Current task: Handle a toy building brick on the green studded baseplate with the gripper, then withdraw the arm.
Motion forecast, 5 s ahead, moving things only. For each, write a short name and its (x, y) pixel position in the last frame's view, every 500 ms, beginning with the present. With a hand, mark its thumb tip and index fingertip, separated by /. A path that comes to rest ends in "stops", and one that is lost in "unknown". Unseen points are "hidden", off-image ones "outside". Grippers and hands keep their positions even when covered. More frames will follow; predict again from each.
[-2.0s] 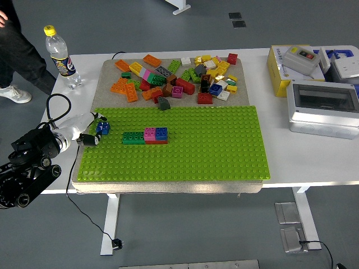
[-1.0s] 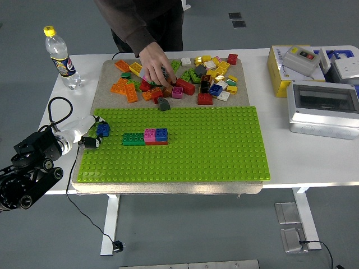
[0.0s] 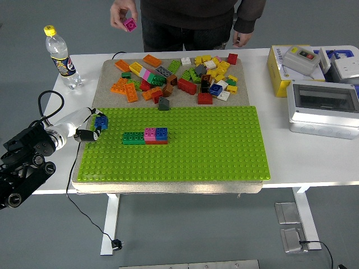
blue square brick: (101, 123) (126, 119) (134, 129) (135, 134) (137, 134) (138, 130) (141, 131) (141, 133) (140, 135) (142, 135) (144, 133)
pink square brick: (130, 25) (112, 57) (96, 122) (101, 129) (103, 129) hidden (104, 129) (104, 129) (104, 129) (105, 129) (107, 128)
white and black robot hand: (99, 128)/(105, 116) (123, 124)/(130, 111) (132, 135)/(138, 122) (134, 139)/(139, 127) (137, 139)/(141, 127) (137, 135)/(142, 123) (140, 136)/(145, 124) (140, 138)/(144, 126) (140, 139)/(143, 128) (142, 140)/(145, 127) (144, 138)/(147, 126)
human hand on the left: (126, 30)/(135, 21) (113, 66)/(117, 54) (91, 126)/(100, 116) (98, 111)/(105, 102) (116, 36)/(121, 30) outside outside outside outside outside outside
human hand on the right: (234, 43)/(236, 47) (222, 35)/(223, 38) (199, 16)/(200, 19) (197, 21)/(199, 25) (195, 40)/(197, 43) (141, 47)/(144, 47) (39, 45)/(34, 49) outside outside outside outside

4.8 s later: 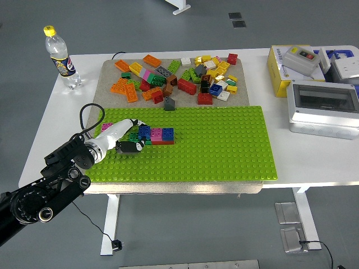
white and black robot hand: (144, 138)/(147, 126) (143, 138)/(146, 126) (143, 139)/(146, 127) (143, 140)/(146, 127) (144, 140)/(146, 127) (144, 141)/(146, 127) (144, 141)/(147, 127) (145, 140)/(149, 126) (146, 138)/(150, 123) (150, 132)/(150, 115) (153, 131)/(149, 117)

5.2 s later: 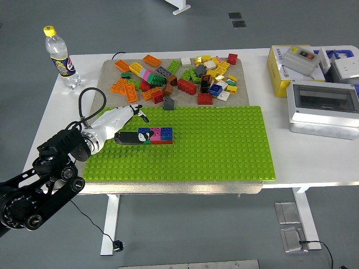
white and black robot hand: (154, 132)/(148, 122) (150, 138)/(145, 129) (149, 140)/(144, 130) (151, 140)/(146, 131) (153, 141)/(147, 132) (151, 142)/(146, 133) (151, 142)/(147, 133) (149, 136)/(143, 128) (146, 125)/(140, 117) (145, 118)/(139, 109) (142, 115)/(137, 105)

